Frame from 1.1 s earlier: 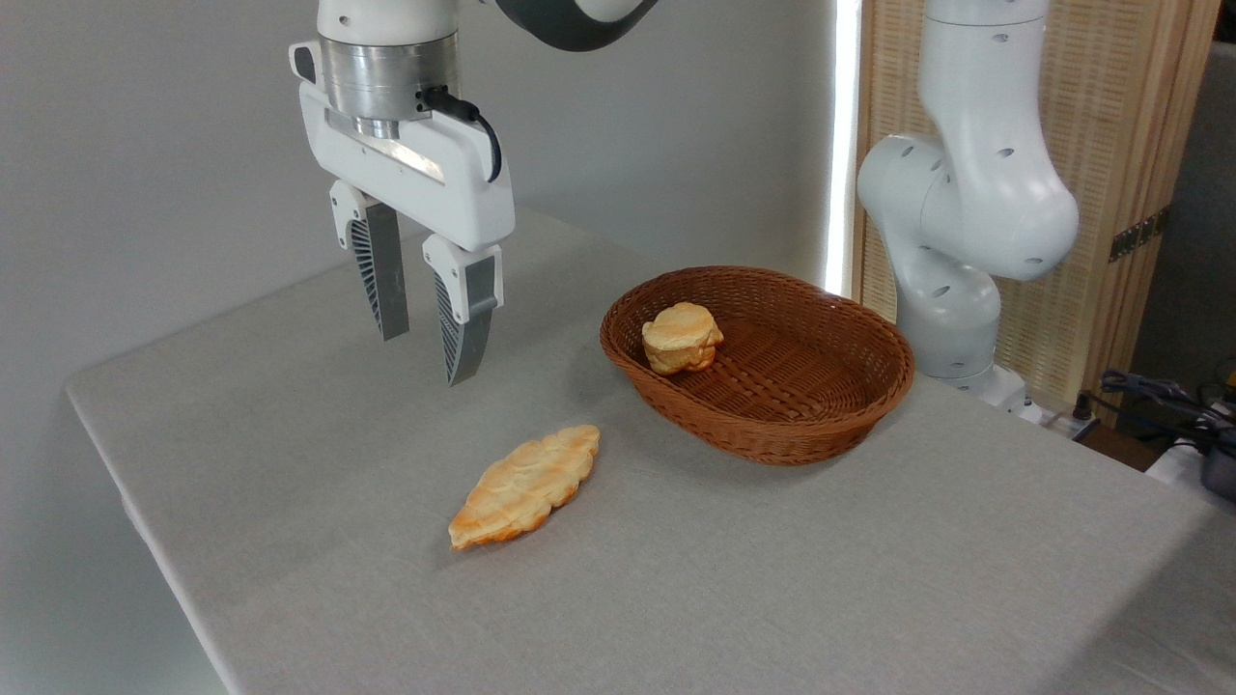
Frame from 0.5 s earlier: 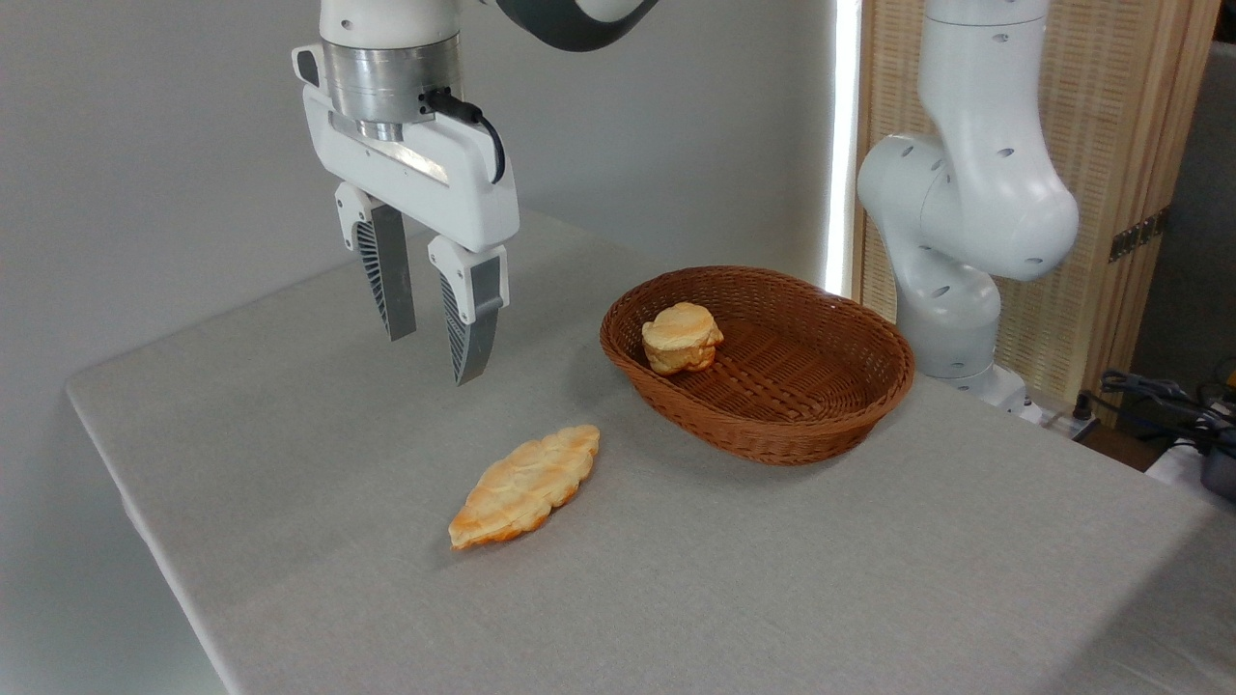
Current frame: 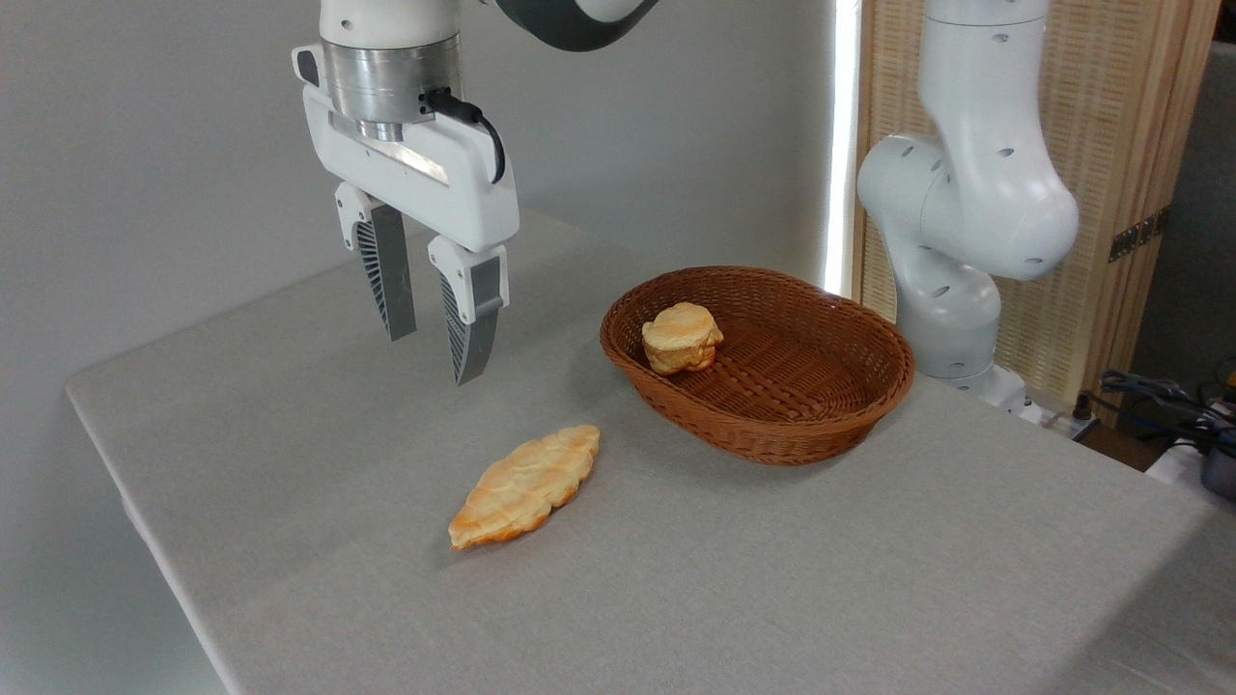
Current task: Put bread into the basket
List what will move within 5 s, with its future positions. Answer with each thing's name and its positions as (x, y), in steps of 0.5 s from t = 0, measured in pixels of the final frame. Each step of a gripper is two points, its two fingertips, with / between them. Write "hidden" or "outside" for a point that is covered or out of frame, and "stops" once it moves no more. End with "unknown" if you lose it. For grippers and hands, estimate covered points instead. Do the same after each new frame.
robot gripper: (402, 336)/(469, 380) (402, 336)/(469, 380) (402, 336)/(469, 380) (402, 336)/(469, 380) (402, 336)/(469, 380) (402, 336)/(469, 380) (435, 361)/(494, 405) (477, 407)/(533, 456) (496, 448)/(552, 494) (500, 467)/(556, 515) (510, 481)/(543, 506)

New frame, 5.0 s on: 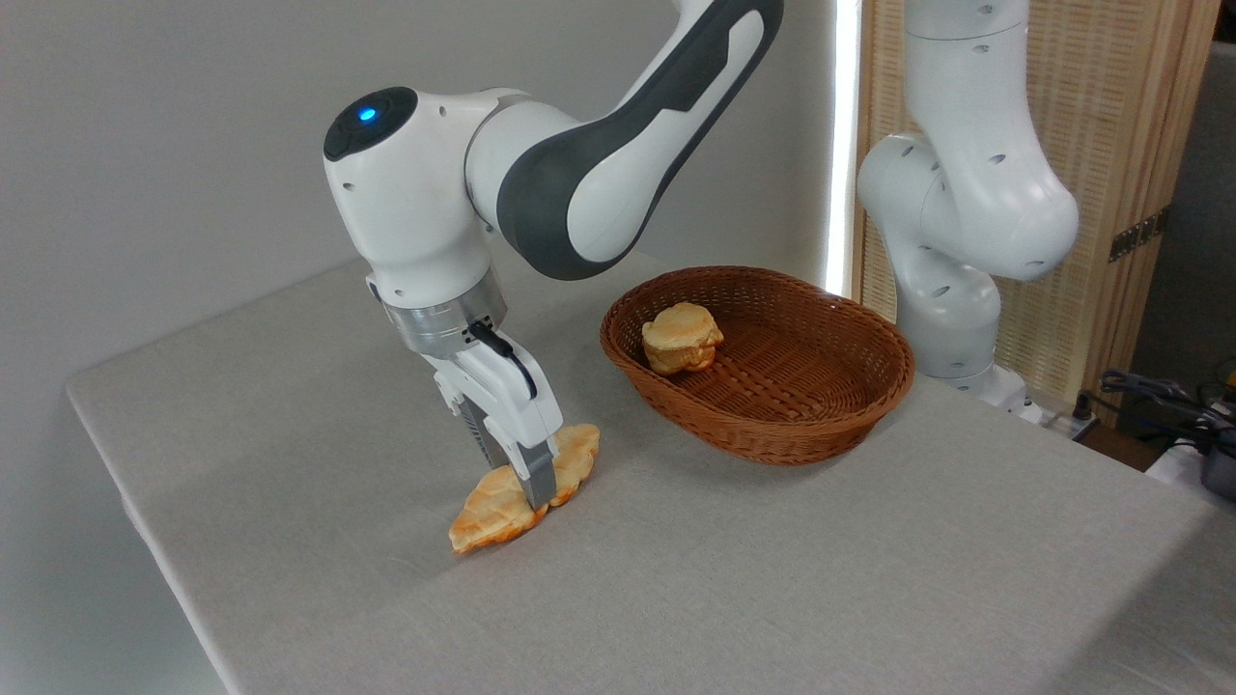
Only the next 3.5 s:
long oval golden bread: (525, 488) (498, 459) (558, 341) (657, 316) (708, 327) (724, 338) (730, 369) (730, 369)
robot gripper: (510, 481)/(543, 506) (485, 446)/(514, 469) (544, 329)/(574, 350) (640, 304)/(673, 324) (689, 317)/(725, 337) (705, 330)/(744, 351) (677, 316)/(734, 355) (583, 286)/(639, 332)

